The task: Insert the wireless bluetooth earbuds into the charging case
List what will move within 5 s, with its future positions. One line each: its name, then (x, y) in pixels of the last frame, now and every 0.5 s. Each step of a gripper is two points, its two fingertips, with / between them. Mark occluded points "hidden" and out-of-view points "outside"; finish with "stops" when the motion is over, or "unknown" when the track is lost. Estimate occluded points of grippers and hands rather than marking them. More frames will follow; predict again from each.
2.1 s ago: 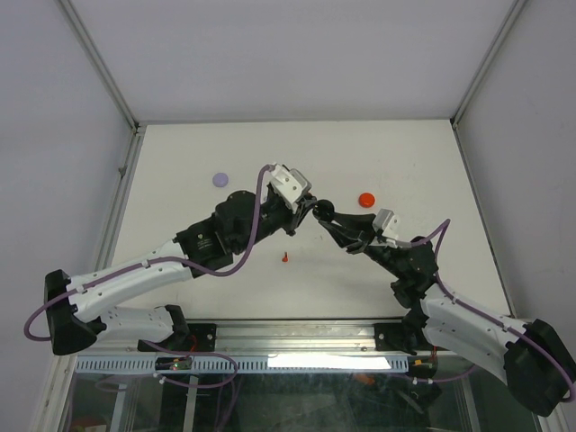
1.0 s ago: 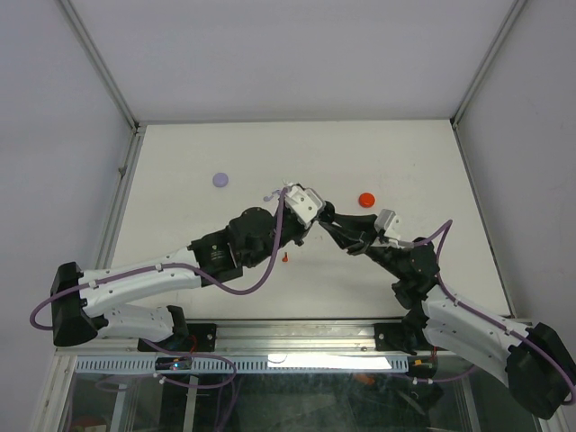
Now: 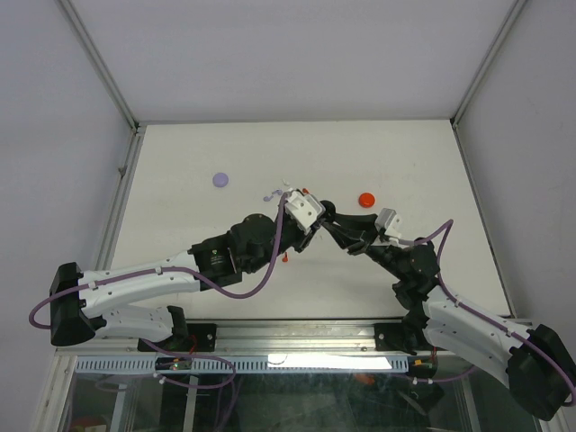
black round charging case: (327, 211) (327, 211) (327, 211) (327, 211) (327, 211) (325, 211) (322, 212) (317, 213) (313, 214) (308, 217) (305, 220)
robot's left gripper: (316, 209)/(325, 218) (311, 200)/(323, 212) (306, 195)/(321, 211) (299, 193)/(318, 211) (302, 198)/(322, 214) (298, 194)/(315, 207) (283, 188)/(300, 202) (303, 197)/(311, 213) (310, 206)/(314, 218) (310, 204)/(309, 221) (302, 202)/(306, 219)
robot's right gripper: (322, 218)/(326, 213) (323, 218)/(326, 212) (323, 218)/(326, 212) (323, 217)/(326, 212) (323, 217)/(326, 212) (324, 217)/(327, 212) (321, 219)/(324, 213) (314, 222)/(316, 216) (309, 222)/(311, 217) (306, 223)/(308, 217) (304, 226)/(307, 221)

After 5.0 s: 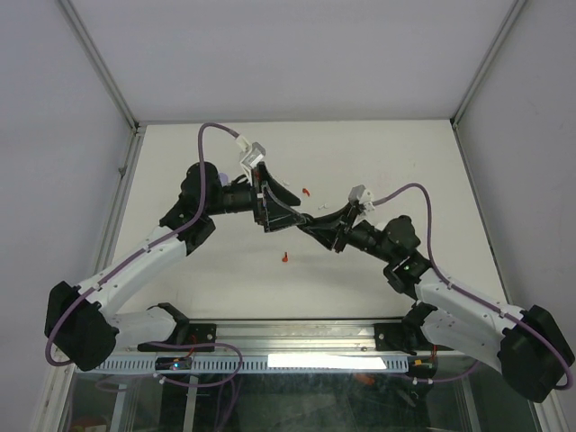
black round charging case: (305, 220) (318, 235) (322, 254) (326, 258) stops
robot's left gripper: (300, 200)/(306, 217) (243, 182)/(273, 192) (215, 181)/(248, 187) (201, 178)/(237, 182) (199, 181)/(234, 183) (197, 181)/(233, 182) (198, 181)/(233, 182) (202, 182)/(236, 184) (204, 183)/(237, 184) (206, 183)/(239, 185) (208, 184)/(241, 186)
robot's right gripper: (305, 225)/(307, 221) (317, 238)/(321, 237) (321, 259)/(325, 259) (327, 260)/(338, 262) (339, 228)/(362, 229) (358, 206)/(380, 209) (354, 197)/(375, 193) (349, 202)/(366, 194) (351, 212)/(367, 204) stops

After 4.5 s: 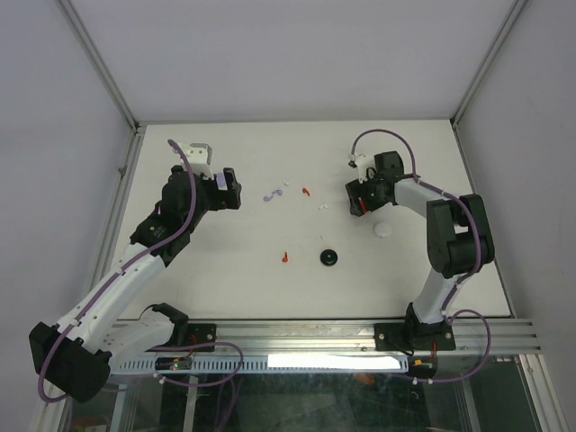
red round charging case: (361, 205) hidden hidden hidden hidden (302, 211) (302, 212) (302, 213) (295, 208) (296, 218) (296, 223)
robot's left gripper: (206, 183)/(239, 185) (209, 185)/(242, 186) (221, 188)/(251, 190) (245, 192)/(270, 191) (275, 196)/(295, 196) (289, 204)/(306, 202) (297, 210)/(304, 209) (299, 213)/(302, 214) (291, 204)/(294, 207) (294, 219)/(296, 224) (295, 222)/(295, 227)
robot's right gripper: (352, 212)/(367, 204) (353, 213)/(364, 206) (344, 218)/(356, 210) (320, 209)/(333, 201) (301, 216)/(312, 205) (294, 216)/(305, 204) (293, 216)/(304, 204) (295, 220)/(306, 208) (299, 234)/(309, 211) (298, 239)/(302, 216) (295, 235)/(296, 221)

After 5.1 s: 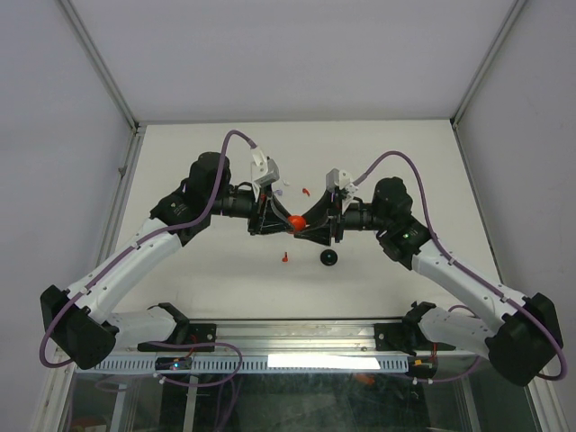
red round charging case: (296, 223) (295, 223) (294, 224) (296, 226) (299, 224) (319, 218) (328, 216) stops
robot's left gripper: (295, 222)/(295, 227) (293, 215)/(295, 230) (291, 210)/(296, 230) (291, 202)/(298, 218) (287, 197)/(298, 215) (273, 206)/(291, 219) (273, 237)/(297, 245) (265, 252)/(291, 262) (255, 250)/(280, 257) (241, 249)/(267, 253) (264, 241)/(285, 245)
robot's right gripper: (294, 233)/(295, 222) (294, 229)/(295, 225) (294, 229)/(294, 224) (296, 234)/(296, 230) (299, 232)/(300, 227) (319, 226)/(322, 222) (328, 224)/(331, 220) stops

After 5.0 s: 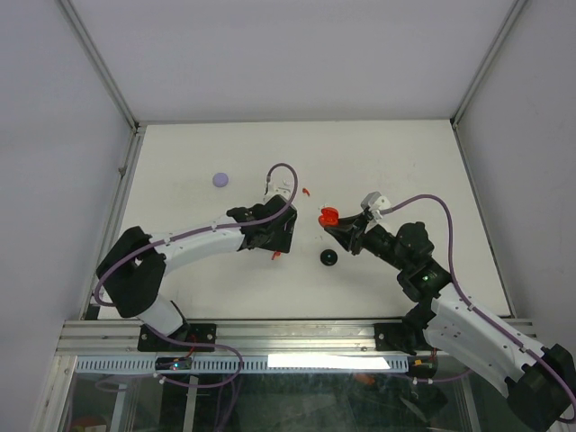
red round charging case: (328, 217) (328, 217) (328, 217) (328, 217) (325, 219) (322, 209) (315, 207) stops
robot's left gripper: (264, 242)/(285, 246) (272, 247)/(284, 251) (274, 250)/(281, 253) (276, 253)/(281, 255) (274, 244)/(279, 245) (282, 209)/(286, 210) (294, 180)/(298, 180) (310, 192)/(314, 193) (315, 198)/(319, 200) (313, 197)/(317, 199) (310, 199)/(321, 204)
robot's right gripper: (327, 225)/(330, 222) (327, 225)/(330, 222) (327, 226)/(330, 222) (327, 226)/(330, 222) (324, 227)/(327, 224) (321, 217)/(324, 213) (311, 214)/(314, 210) stops

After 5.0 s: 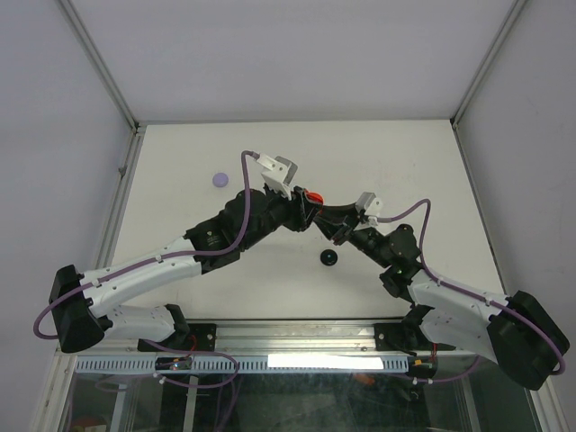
red round charging case: (314, 203) (328, 201) (345, 203) (346, 204) (346, 204) (347, 206) stops
red earbud: (306, 192) hidden hidden hidden (306, 192) (305, 195) (296, 218) (285, 242) (284, 243) (284, 243) hidden
robot's left gripper: (309, 199)/(322, 205) (298, 196)/(322, 206) (284, 184)/(310, 188) (294, 188)/(312, 188) (299, 188)/(311, 188) (302, 189)/(306, 189) (294, 214)/(296, 215) (282, 234)/(287, 236) (275, 233)/(290, 235) (273, 238)/(292, 240) (272, 242)/(287, 245)
robot's right gripper: (309, 210)/(312, 206) (319, 206)/(323, 203) (341, 210)/(346, 207) (341, 212)/(346, 209) (342, 211)/(346, 208) (343, 212)/(348, 209) (343, 216)/(347, 213) stops

